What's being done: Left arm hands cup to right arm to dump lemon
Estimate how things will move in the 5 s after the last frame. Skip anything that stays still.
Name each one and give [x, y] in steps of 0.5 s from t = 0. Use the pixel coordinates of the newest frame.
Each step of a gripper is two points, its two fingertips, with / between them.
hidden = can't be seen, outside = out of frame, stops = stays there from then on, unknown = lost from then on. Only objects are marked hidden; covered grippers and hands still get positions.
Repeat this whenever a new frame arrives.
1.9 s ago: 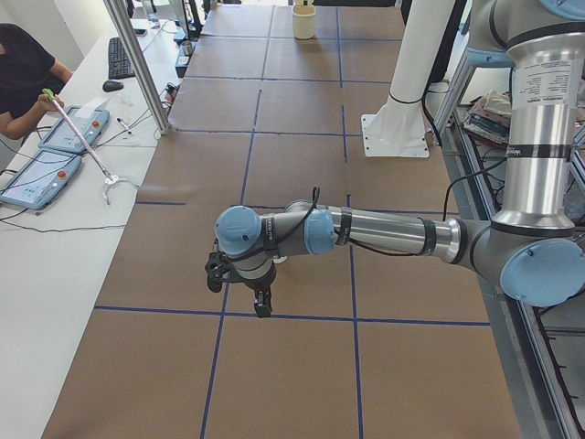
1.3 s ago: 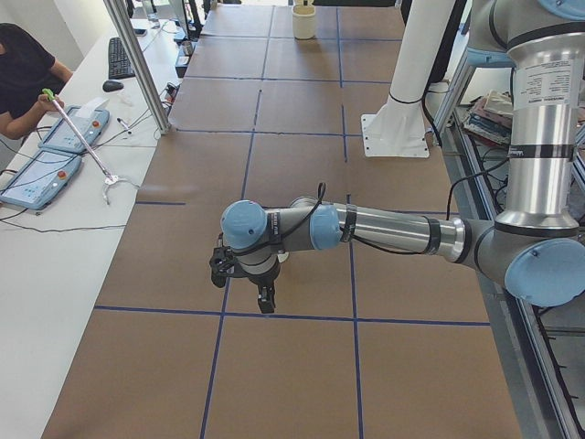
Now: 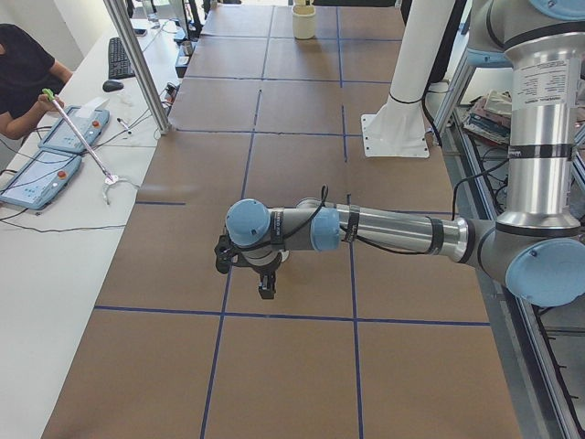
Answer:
white mug: [277, 247] [277, 247] [277, 247] [278, 247] [277, 237] [271, 197] [266, 158] [267, 124] [264, 112] [262, 101] [264, 92]
robot's left gripper: [272, 291]/[274, 258] [270, 271]/[273, 242] [273, 265]/[276, 240] [279, 265]/[283, 243] [277, 258]/[278, 250] [267, 213]/[267, 211] [270, 162]/[270, 161] [276, 129]/[276, 129] [274, 109]/[274, 108] [271, 100]/[271, 99] [269, 91]/[268, 90]
robot's right gripper: [312, 7]/[311, 0] [312, 7]/[311, 0] [310, 7]/outside [310, 7]/outside [310, 7]/outside [310, 6]/outside [307, 13]/[301, 6] [298, 27]/[291, 20] [286, 39]/[277, 31] [284, 59]/[275, 49] [296, 79]/[286, 67]

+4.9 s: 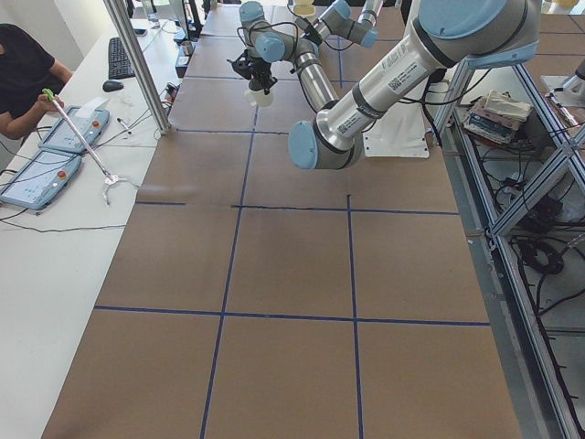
white mug: [261, 93] [271, 90] [282, 87] [286, 84] [288, 80] [289, 79] [289, 78] [290, 76] [290, 75] [291, 74] hidden
robot's left gripper: [268, 94]/[267, 94] [276, 87]/[275, 86] [290, 87]/[290, 87] [295, 83]/[294, 83] [295, 81]/[295, 80] [297, 81]/[296, 80] [298, 79]/[297, 78] [300, 76]/[299, 76] [302, 76]/[300, 74] [305, 76]/[293, 65] [300, 87]/[285, 74]
robot's right gripper: [292, 74]/[282, 62] [300, 86]/[290, 73] [298, 85]/[288, 72] [299, 87]/[289, 74] [301, 88]/[291, 75] [300, 87]/[290, 74] [299, 86]/[289, 73] [299, 87]/[289, 73] [297, 86]/[289, 74] [296, 84]/[288, 71] [295, 60]/[290, 46]

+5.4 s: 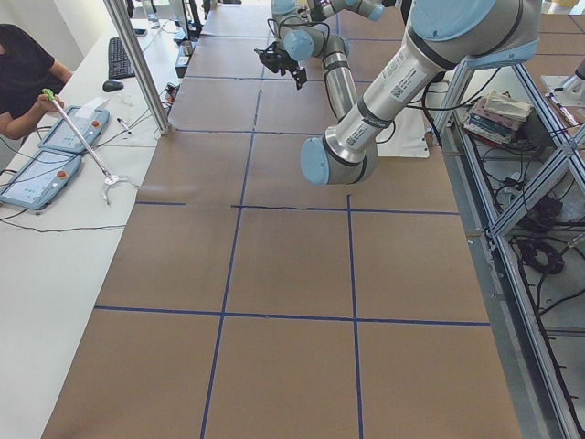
robot's right gripper: [296, 39]/[292, 25] [297, 30]/[296, 18] [301, 25]/[301, 17] [307, 19]/[308, 19] [309, 11]/[311, 18] [309, 3]/[312, 16] outside/[313, 9] outside/[310, 7] outside/[307, 3] outside/[307, 1] outside/[297, 8]

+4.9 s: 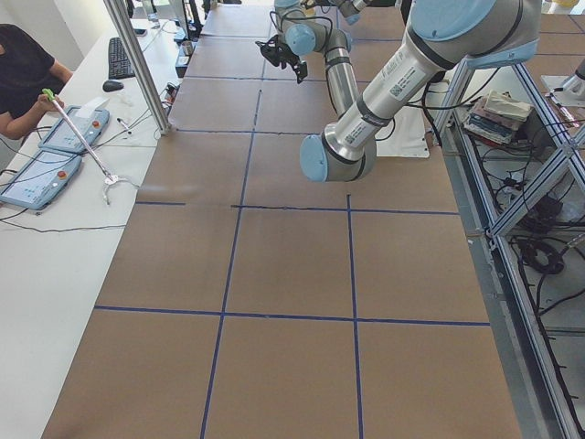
white mug: hidden hidden [269, 5] [262, 27] [256, 50] [260, 64] [269, 74] [272, 82] stops
robot's left gripper: [300, 83]/[285, 70] [299, 83]/[285, 70] [298, 82]/[283, 69] [288, 81]/[275, 65] [274, 82]/[266, 65] [264, 89]/[259, 72] [261, 88]/[257, 71] [266, 84]/[262, 68] [271, 84]/[267, 70] [276, 87]/[273, 74] [277, 87]/[276, 82]
robot's right gripper: outside/[300, 6] outside/[289, 10] outside/[275, 14] [261, 22]/[264, 31] [258, 54]/[258, 54] [261, 78]/[260, 70] [272, 90]/[270, 80] [275, 94]/[272, 82] stops

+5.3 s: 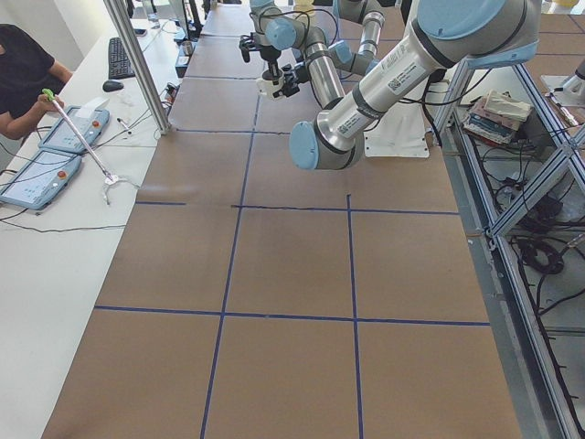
white mug: [271, 84] [274, 80] [273, 91] [269, 112] [264, 134] [267, 174] [271, 222] [275, 241] [279, 247] stops
robot's left gripper: [277, 85]/[276, 84] [277, 83]/[277, 82] [275, 75]/[275, 74] [262, 75]/[262, 74] [264, 122]/[264, 121] [269, 186]/[270, 185] [273, 232]/[273, 231] [276, 246]/[276, 244] [275, 255]/[275, 239] [258, 252]/[260, 225] [250, 276]/[258, 246]
robot's right gripper: [275, 96]/[272, 84] [280, 101]/[276, 87] [282, 109]/[278, 94] [279, 107]/[276, 92] [271, 95]/[268, 80] [261, 65]/[258, 54] [262, 33]/[260, 23] [275, 19]/[273, 11] [284, 11]/[282, 2] [300, 8]/outside [314, 7]/outside

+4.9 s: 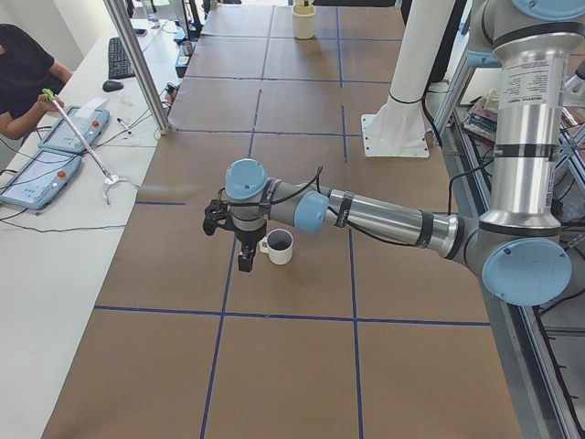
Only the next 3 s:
robot's left gripper: [249, 269]/[257, 240] [256, 284]/[263, 253] [252, 286]/[260, 254] [261, 291]/[266, 258] [270, 296]/[273, 264] [276, 306]/[281, 274] [276, 305]/[279, 272]

